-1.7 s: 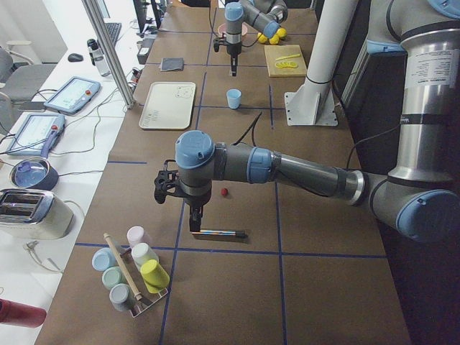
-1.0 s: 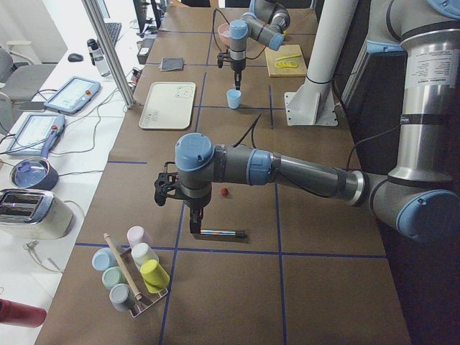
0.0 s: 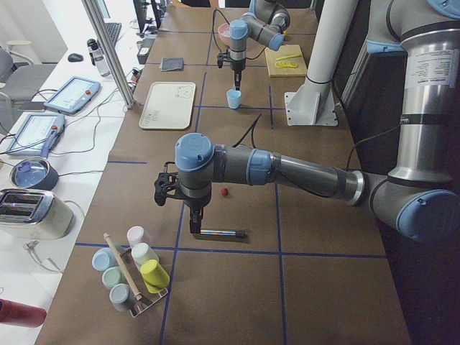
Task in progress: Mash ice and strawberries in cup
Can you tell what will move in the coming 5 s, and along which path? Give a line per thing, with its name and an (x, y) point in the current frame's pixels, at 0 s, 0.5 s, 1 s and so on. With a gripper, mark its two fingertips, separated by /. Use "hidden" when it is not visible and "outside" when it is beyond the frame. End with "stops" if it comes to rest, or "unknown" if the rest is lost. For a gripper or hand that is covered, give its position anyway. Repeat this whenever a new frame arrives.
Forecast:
robot's left gripper: (197, 229)/(199, 203) (197, 229)/(199, 202) (195, 220)/(199, 195) (201, 198)/(205, 177) (212, 192)/(213, 172) (220, 190)/(220, 172) (223, 195)/(223, 179) (224, 198)/(223, 182) (225, 200)/(224, 184) stops
robot's right gripper: (238, 91)/(238, 88) (238, 92)/(238, 85) (233, 85)/(234, 76) (221, 57)/(221, 49) (214, 28)/(212, 21) (219, 7)/(216, 1) (224, 3)/outside stops

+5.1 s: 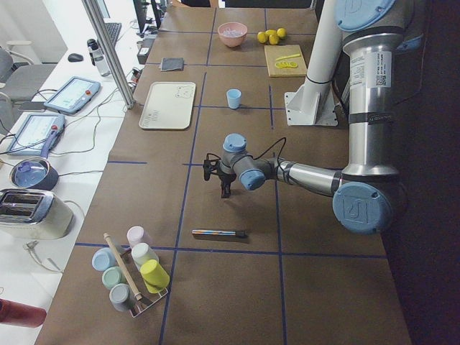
red strawberry: (224, 192) (224, 190) (223, 162) (222, 134) hidden hidden hidden hidden hidden hidden hidden
robot's left gripper: (224, 198)/(223, 186) (223, 195)/(223, 189) (223, 178)/(222, 172) (223, 130)/(222, 125) (229, 102)/(228, 98) (228, 95)/(226, 90) (231, 95)/(229, 91) (236, 94)/(235, 90) (238, 93)/(236, 89) (236, 92)/(235, 87) (235, 93)/(232, 86)
robot's right gripper: (224, 2)/outside (224, 2)/outside (224, 1)/outside (227, 0)/outside outside stops

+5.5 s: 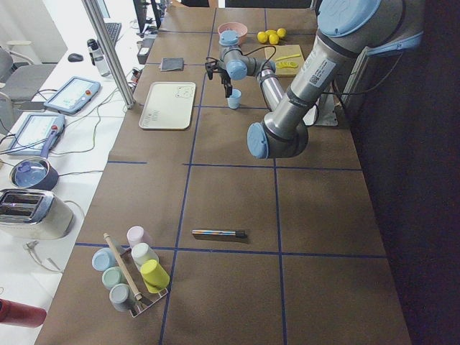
robot's left gripper: (227, 98)/(224, 85) (219, 108)/(217, 95) (214, 126)/(215, 112) (206, 157)/(210, 141) (206, 188)/(212, 170) (205, 220)/(210, 200) (198, 238)/(201, 218) (199, 238)/(200, 218) (201, 239)/(202, 219) stops

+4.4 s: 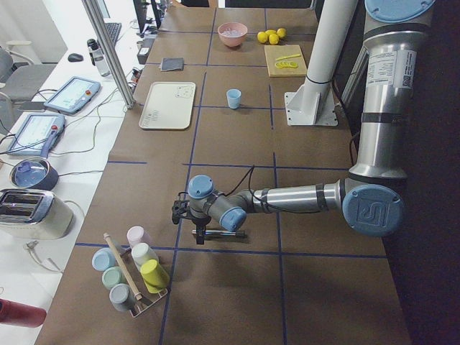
steel muddler with black tip: (218, 234) (218, 234) (218, 234) (218, 233) (218, 233) (218, 232) (214, 218) (205, 187) (196, 144) (187, 101) (196, 80)
robot's left gripper: (201, 242)/(203, 222) (201, 241)/(203, 222) (202, 244)/(204, 224) (203, 244)/(205, 224) (203, 243)/(205, 224) (203, 240)/(204, 227) (203, 225)/(203, 218) (184, 191)/(187, 185) (166, 144)/(170, 139) (170, 94)/(173, 89) (184, 69)/(188, 64)

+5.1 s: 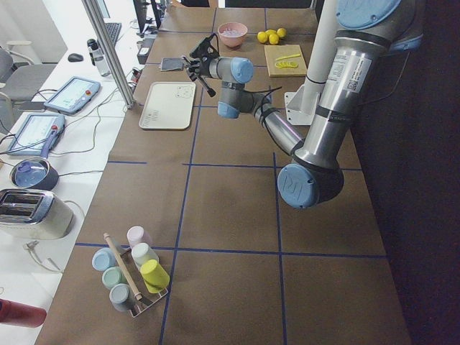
steel muddler with black tip: (199, 75) (207, 74) (215, 73) (220, 73) (222, 74) (225, 76) (226, 78) (227, 80) stops
robot's left gripper: (186, 68)/(190, 63) (187, 63)/(191, 60) (209, 58)/(214, 55) (212, 66)/(216, 63) (216, 64)/(220, 61) (218, 68)/(222, 64) (221, 68)/(225, 65) (220, 71)/(224, 68) stops

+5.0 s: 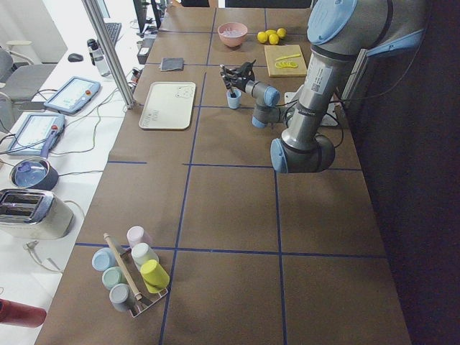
steel muddler with black tip: (229, 83) (227, 71) (216, 68) (208, 85) (206, 125) (206, 162) (214, 189) (223, 215) (228, 226) (230, 233) (227, 233)
robot's left gripper: (221, 73)/(225, 70) (220, 63)/(224, 59) (212, 51)/(216, 48) (188, 73)/(192, 68) (179, 117)/(181, 111) (184, 168)/(184, 161) (197, 210)/(197, 203) (208, 222)/(208, 215) (212, 230)/(213, 224) (214, 237)/(215, 231) (209, 238)/(211, 231)

